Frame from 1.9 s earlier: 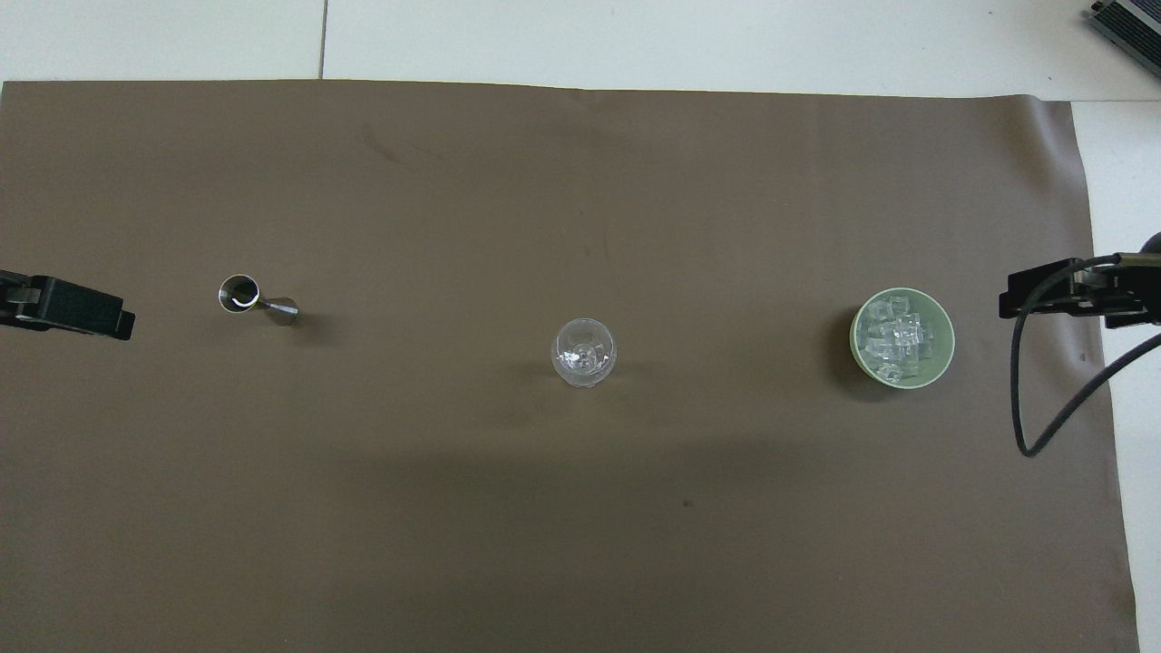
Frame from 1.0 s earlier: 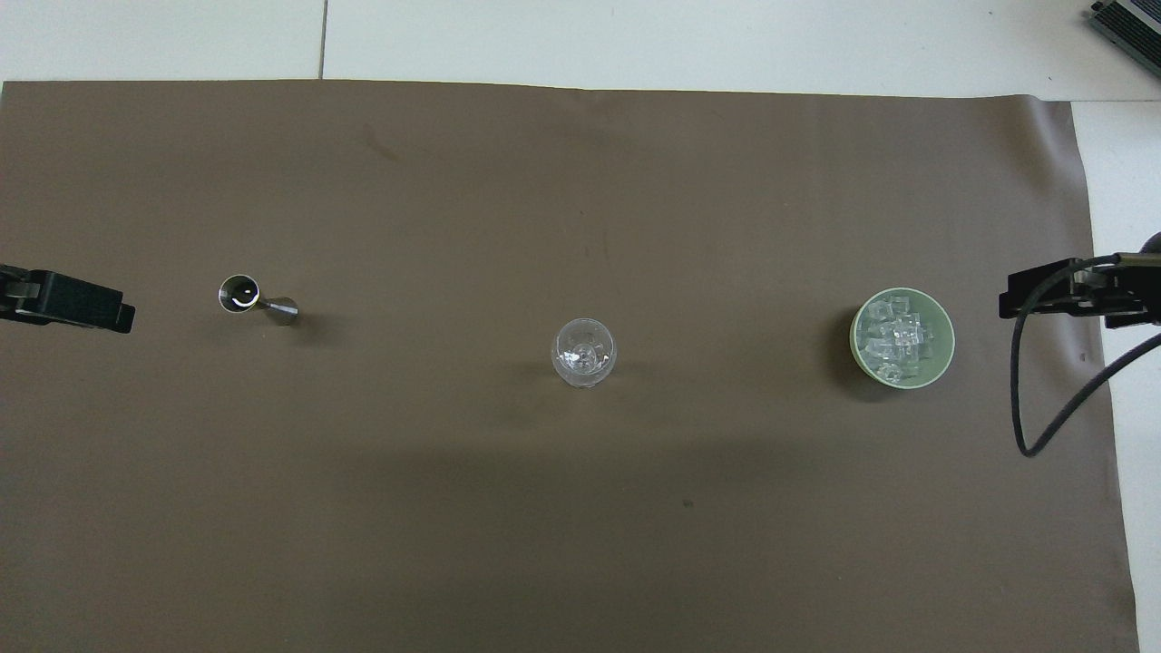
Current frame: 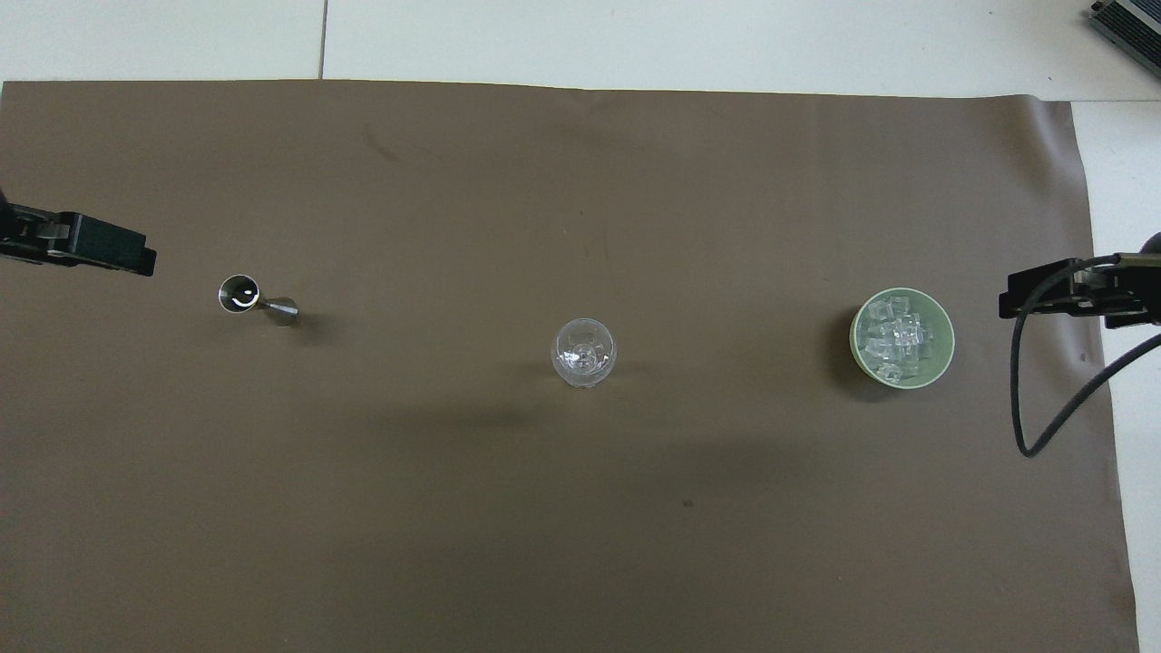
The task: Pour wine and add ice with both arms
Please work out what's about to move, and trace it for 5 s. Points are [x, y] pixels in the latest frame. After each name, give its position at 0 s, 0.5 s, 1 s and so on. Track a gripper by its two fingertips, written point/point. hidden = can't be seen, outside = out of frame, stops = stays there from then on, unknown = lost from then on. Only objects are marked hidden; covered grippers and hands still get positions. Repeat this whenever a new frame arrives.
robot's left gripper: [143, 262]/[40, 251] [175, 218]/[79, 210] [192, 195]/[103, 195] [221, 179]/[140, 210] [246, 171]/[191, 231] [225, 167]/[194, 238] [206, 173]/[193, 245] [210, 178]/[216, 246] [218, 208]/[238, 267] [211, 223]/[236, 279] [178, 218]/[207, 274]

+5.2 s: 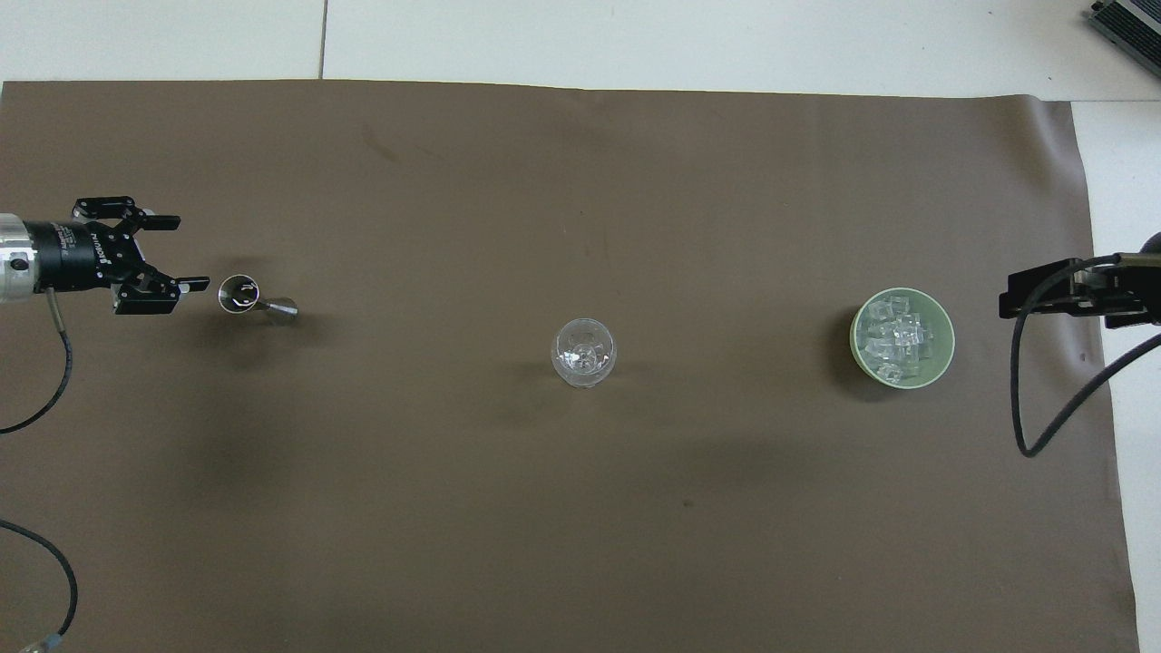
steel jigger: [258, 301] [258, 301] [258, 301] [258, 301] [258, 301] [258, 301] [258, 301] [258, 301] [256, 300] [245, 289] [256, 273]
robot's left gripper: [176, 223]/[204, 278] [191, 254]/[213, 312] [210, 280]/[237, 334] [218, 289]/[251, 340] [224, 293]/[262, 340] [233, 288]/[274, 332] [245, 285]/[279, 320] [256, 290]/[271, 305] [258, 292]/[268, 301] [247, 281]/[257, 291] [256, 262]/[267, 274]

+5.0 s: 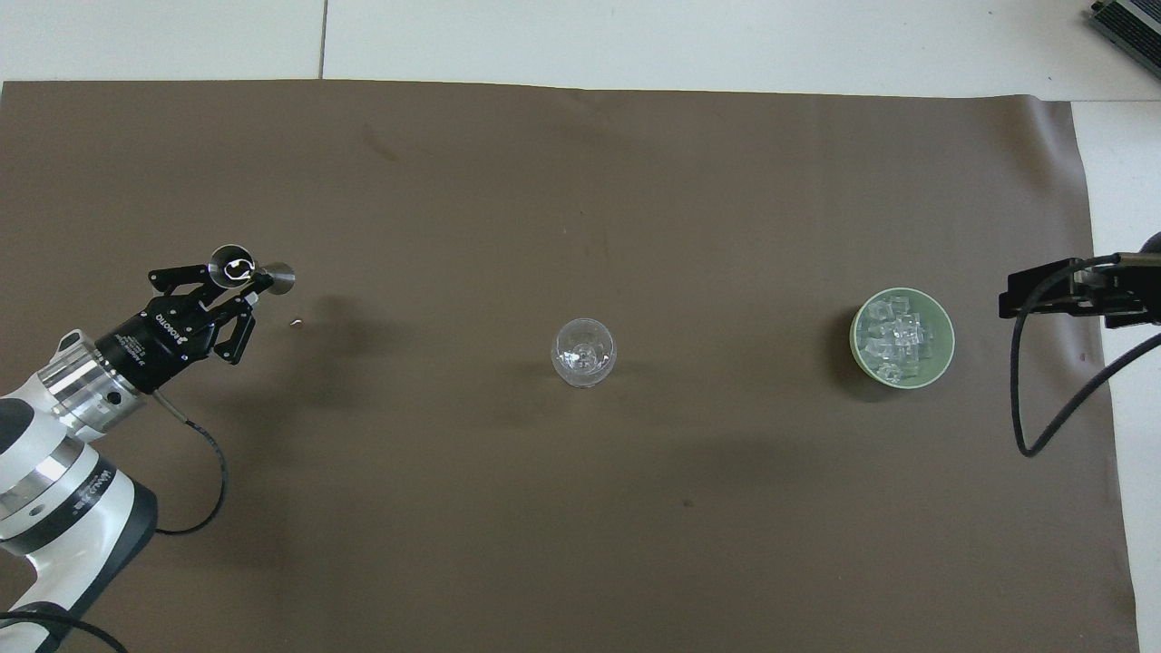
steel jigger: [250, 272] [341, 286] [436, 313] [478, 316] [500, 298] [504, 292] [515, 291] [524, 296] stops
robot's left gripper: [253, 262]/[264, 274] [338, 276]/[349, 289] [436, 313]/[448, 327] [467, 304]/[480, 318] [486, 286]/[498, 300] [488, 277]/[498, 292] [504, 270]/[511, 285] [514, 276]/[520, 291] [519, 280]/[522, 295] stops

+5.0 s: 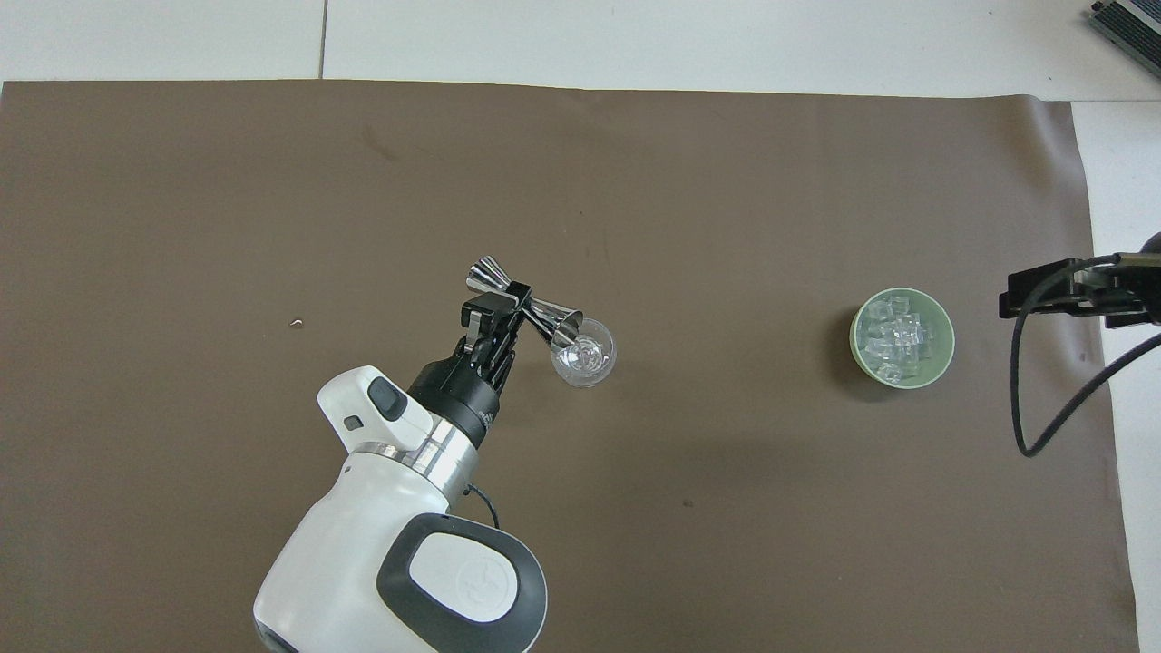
steel jigger: [526, 301] [530, 301] [533, 299] [538, 299] [547, 297] [548, 295] [550, 290] [553, 287] [550, 289] [533, 309] [533, 313]
robot's left gripper: [520, 284]/[520, 298] [526, 284]/[524, 297] [531, 282]/[528, 294] [541, 284]/[537, 296] [546, 280]/[540, 291] [547, 279]/[540, 289] [553, 274]/[544, 283] [555, 269]/[545, 277] [547, 278]/[538, 286] [533, 294]/[527, 304] [529, 297]/[526, 309]

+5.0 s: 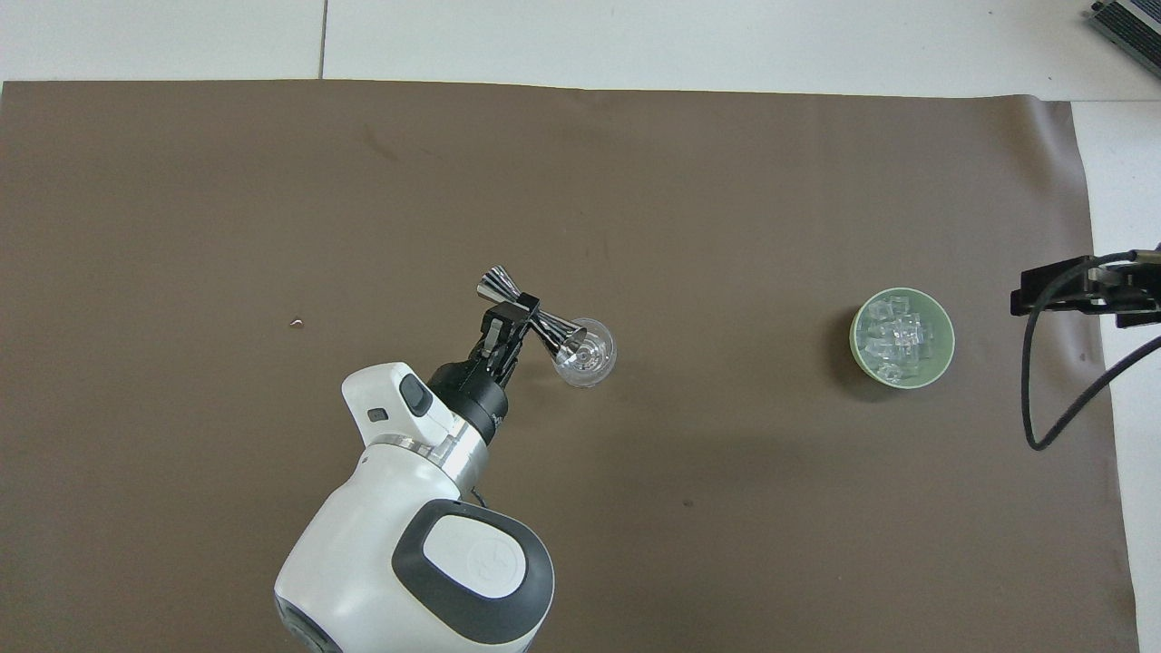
steel jigger: [533, 314] [511, 291] [479, 260] [454, 238] [428, 225] [389, 213] [364, 202] [344, 189] [321, 190] [266, 204] [245, 227]
clear ice cube: [896, 350] [896, 350] [896, 350] [896, 350] [896, 350] [896, 350] [896, 350] [896, 350] [898, 349] [907, 342] [915, 322]
robot's left gripper: [529, 296]/[526, 309] [508, 272]/[507, 285] [470, 238]/[473, 253] [434, 215]/[441, 230] [400, 206]/[411, 220] [370, 202]/[383, 216] [354, 192]/[367, 206] [337, 181]/[349, 194] [298, 184]/[308, 200] [266, 196]/[275, 212] [252, 236]/[260, 250]
robot's right gripper: [1121, 315]/[1021, 304] [1054, 312]/[963, 306] [1011, 316]/[928, 324] [950, 301]/[881, 321] [931, 322]/[870, 348] [942, 318]/[890, 343] [936, 321]/[891, 342] [926, 324]/[896, 339] [922, 326]/[899, 337] [922, 327]/[907, 335] [927, 300]/[909, 304]

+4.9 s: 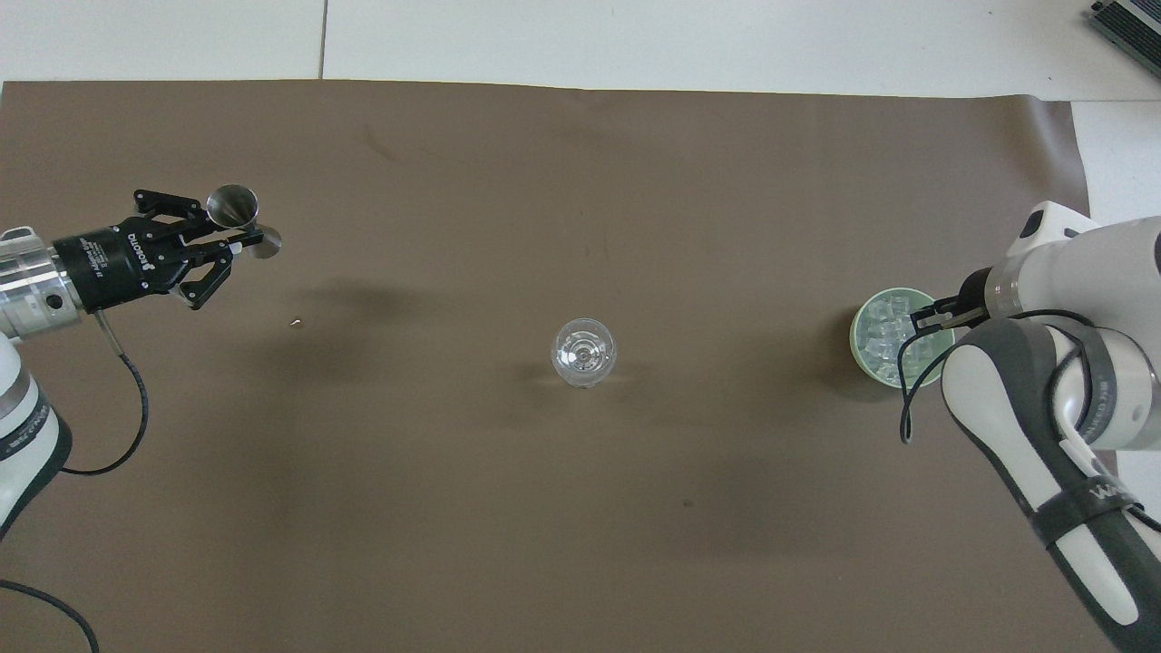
steel jigger: [243, 219] [254, 257] [273, 299] [279, 313] [278, 311] [280, 311] [283, 312] [272, 314] stops
clear ice cube: [920, 328] [898, 298] [805, 266] [712, 267] [635, 288] [585, 317] [570, 325] [559, 335] [559, 336] [577, 352] [580, 355]
robot's left gripper: [250, 225]/[258, 239] [270, 280]/[276, 294] [280, 303]/[287, 316] [278, 300]/[286, 313] [281, 306]/[289, 318] [285, 305]/[293, 317] [285, 305]/[293, 317] [280, 300]/[294, 322] [261, 288]/[295, 341] [256, 287]/[291, 342] [241, 290]/[272, 349]
robot's right gripper: [933, 306]/[915, 312] [879, 268]/[859, 267] [773, 254]/[753, 247] [657, 279]/[638, 270] [611, 315]/[590, 307] [606, 336]/[586, 329] [590, 333]/[571, 326] [591, 339]/[572, 332] [594, 341]/[569, 332] [608, 342]/[555, 323] [680, 293]/[605, 266]

